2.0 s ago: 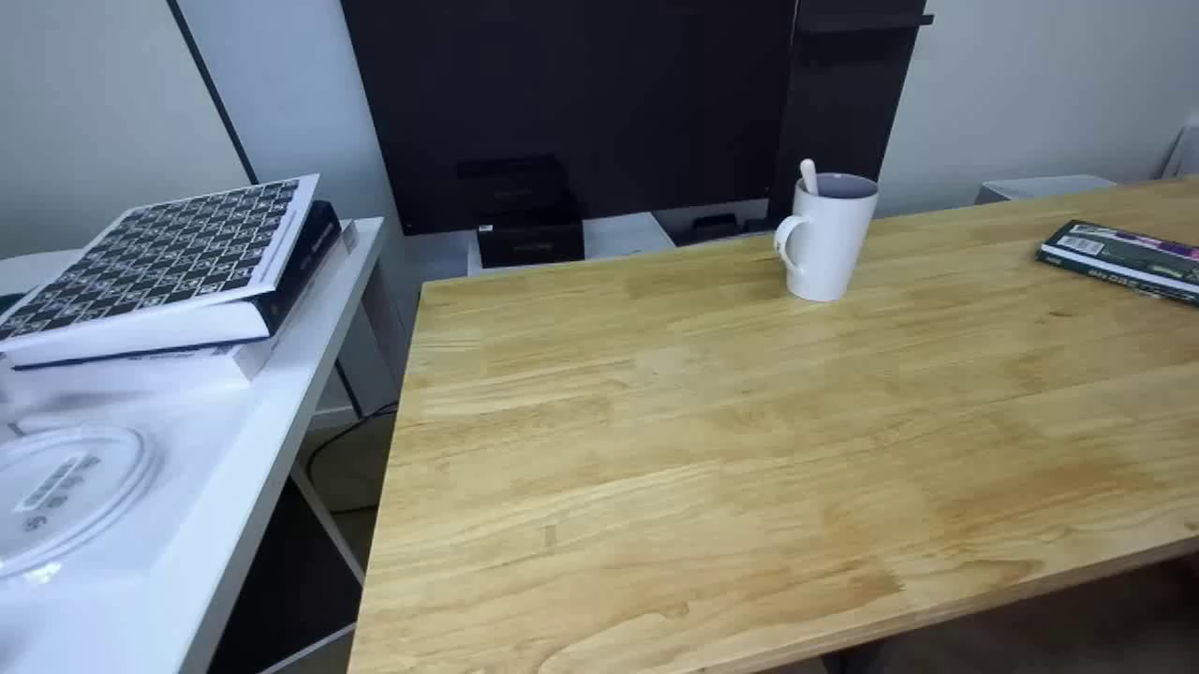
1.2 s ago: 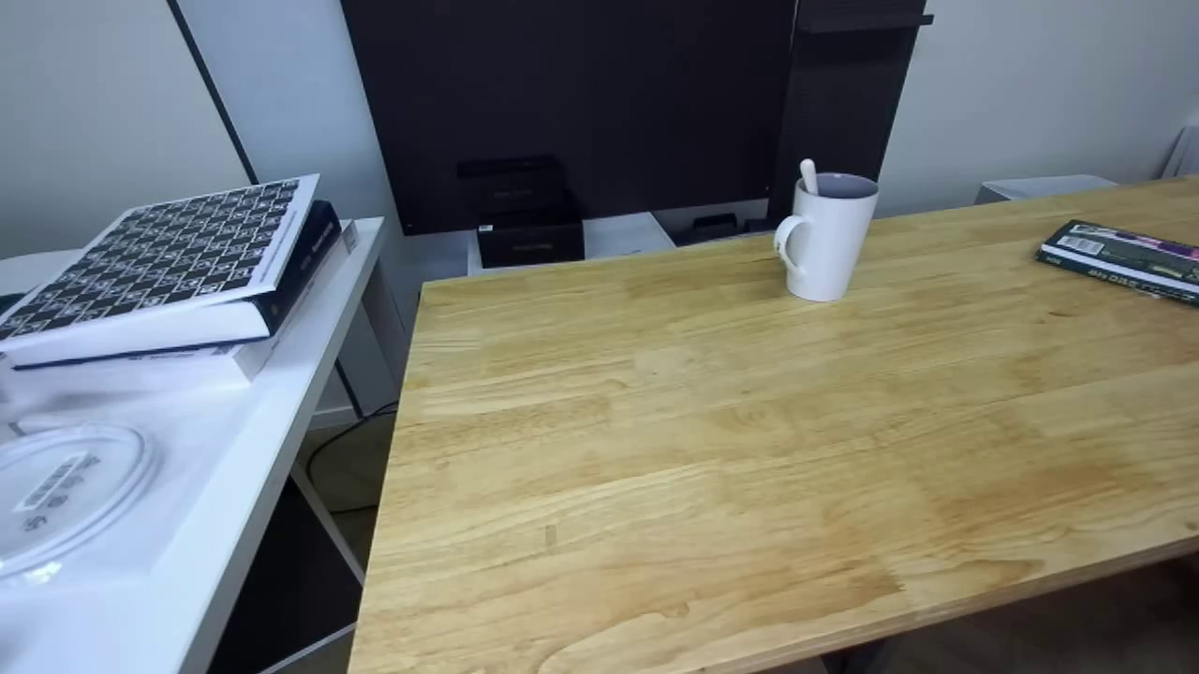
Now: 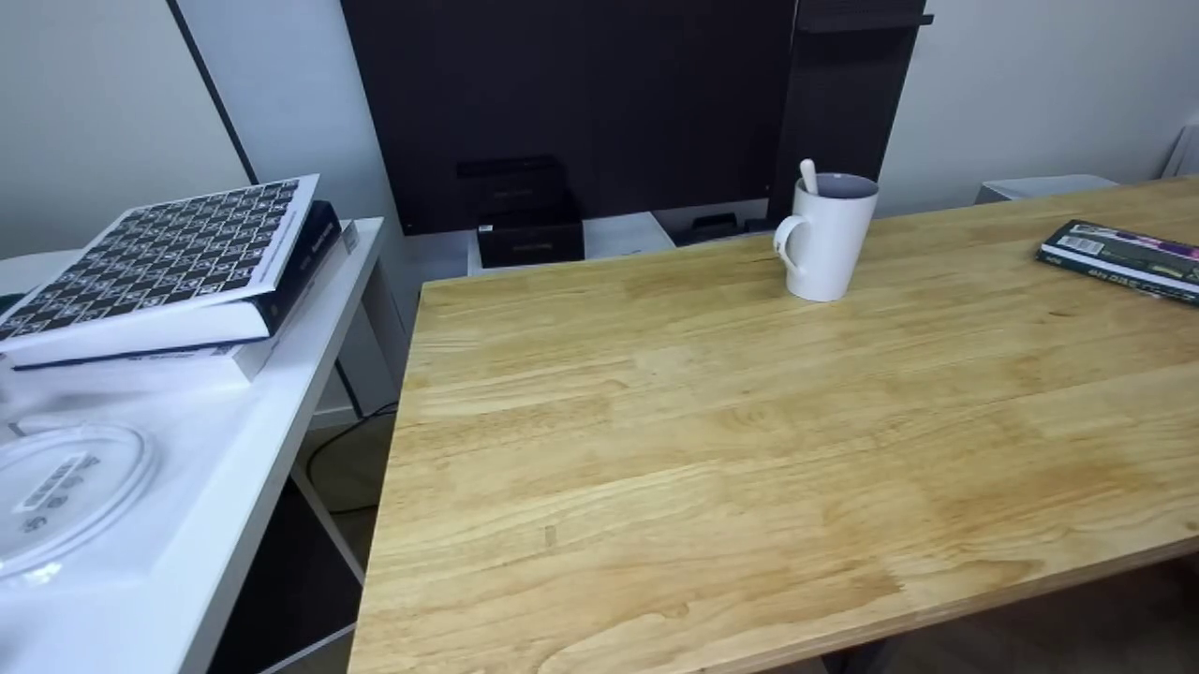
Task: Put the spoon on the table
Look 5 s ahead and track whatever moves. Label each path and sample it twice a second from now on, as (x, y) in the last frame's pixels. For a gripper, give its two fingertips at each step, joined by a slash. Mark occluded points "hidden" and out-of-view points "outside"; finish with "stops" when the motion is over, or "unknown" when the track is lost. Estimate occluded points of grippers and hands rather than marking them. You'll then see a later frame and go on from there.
black robot gripper: outside outside outside outside (856, 36)/(845, 26) (860, 55)/(847, 44) (858, 102)/(844, 87) (847, 143)/(832, 125) (830, 159)/(817, 141) (819, 177)/(808, 156) (817, 184)/(806, 164)

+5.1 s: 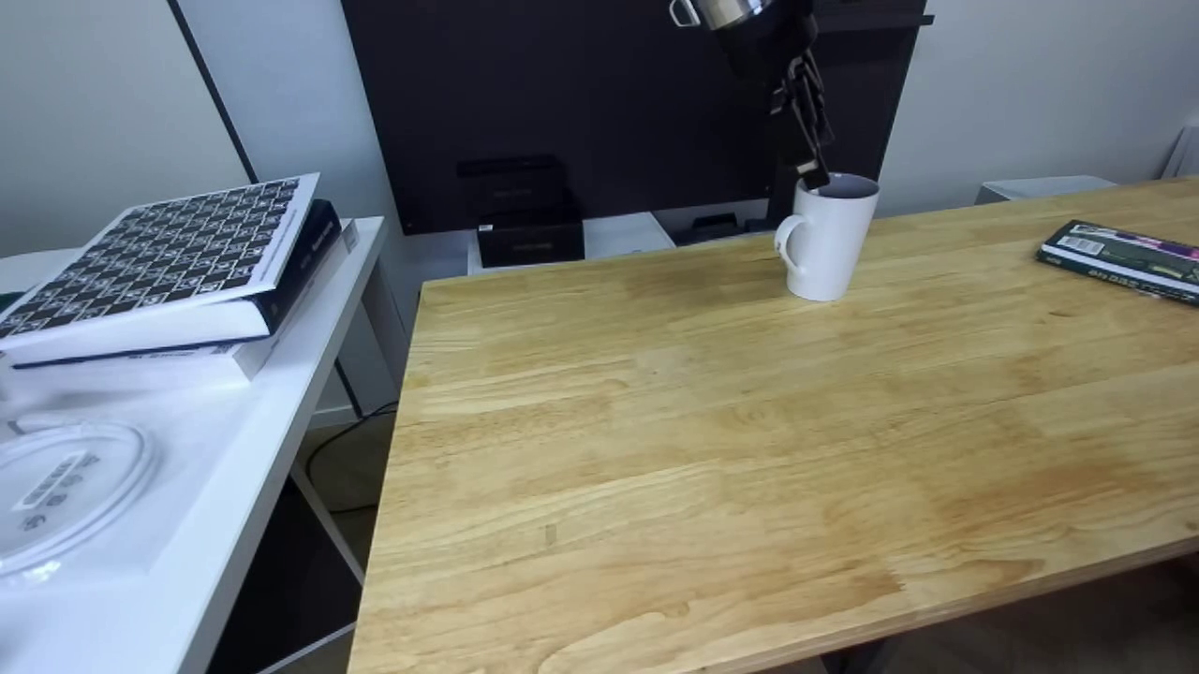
white-handled metal spoon: (821, 223) (821, 223) (821, 223) (821, 222) (821, 222) (821, 221) (821, 221) (821, 221) (826, 217) (840, 203) (873, 107)
black robot gripper: (817, 185)/(806, 165) (819, 178)/(809, 161) (821, 170)/(810, 157) (817, 173)/(809, 158) (808, 183)/(806, 162) (799, 193)/(803, 165) (795, 198)/(802, 168) (799, 194)/(805, 171) (809, 179)/(815, 169) (829, 150)/(834, 144) (866, 41)/(873, 37)

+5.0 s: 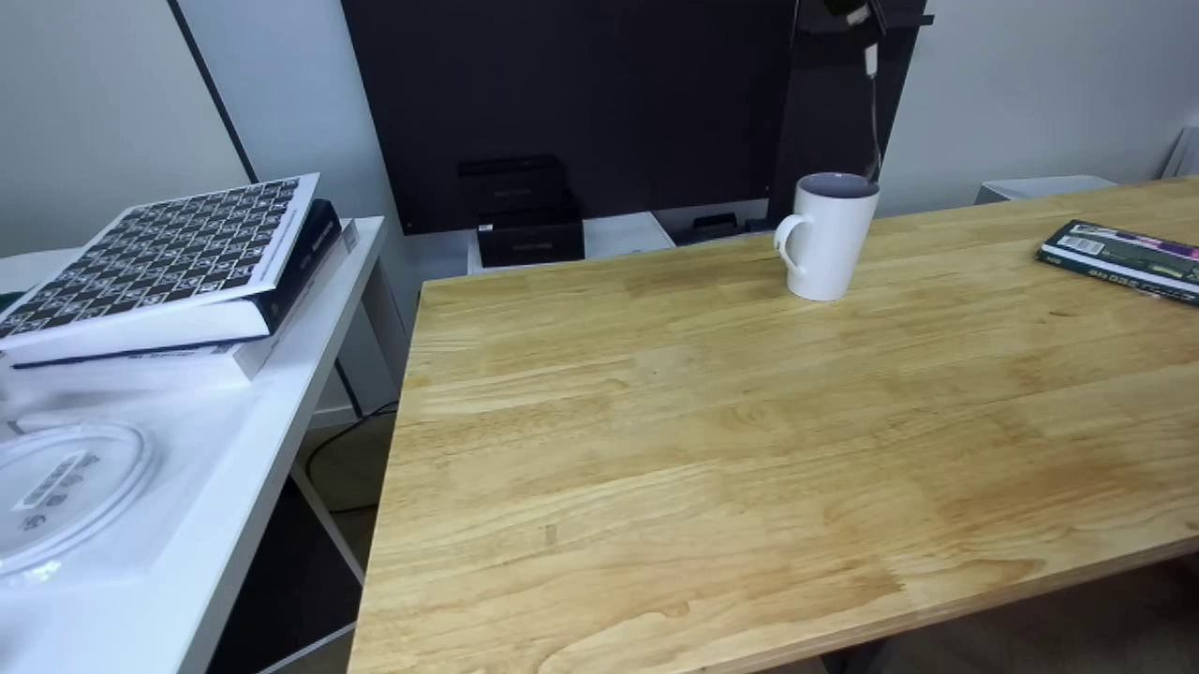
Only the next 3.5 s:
white-handled metal spoon: (873, 107) (892, 25) (867, 144) (824, 205) (796, 254) (792, 271) (748, 284) (706, 296)
black robot gripper: (866, 41)/(873, 37) outside (860, 75)/(864, 69) (819, 139)/(823, 134) (791, 191)/(795, 185) (786, 209)/(791, 203) (785, 183)/(785, 170) (785, 157)/(779, 137)

